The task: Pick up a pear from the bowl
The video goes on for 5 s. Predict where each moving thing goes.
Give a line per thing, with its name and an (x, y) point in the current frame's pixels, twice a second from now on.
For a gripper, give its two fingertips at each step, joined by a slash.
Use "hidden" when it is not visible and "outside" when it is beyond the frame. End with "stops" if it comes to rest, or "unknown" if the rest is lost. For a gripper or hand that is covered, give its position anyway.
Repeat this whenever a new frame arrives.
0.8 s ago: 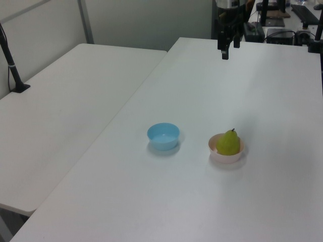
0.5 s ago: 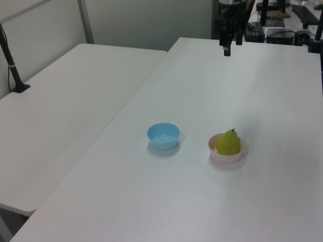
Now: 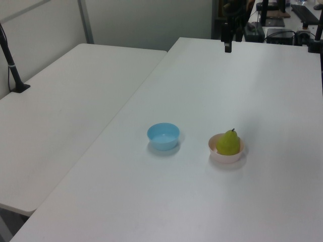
green pear: (228, 144) (228, 144) (228, 144) (228, 144) (228, 145) (227, 143) (229, 110) (229, 85) (227, 89) (223, 103) (222, 106)
gripper: (238, 43)/(228, 53) (236, 50)/(228, 60) (235, 90)/(234, 102) (232, 123)/(232, 138) (229, 141)/(229, 156) (228, 142)/(228, 156) (230, 107)/(228, 119) (235, 77)/(231, 87) (228, 90)/(225, 99) (226, 103)/(223, 113) (223, 90)/(218, 102)

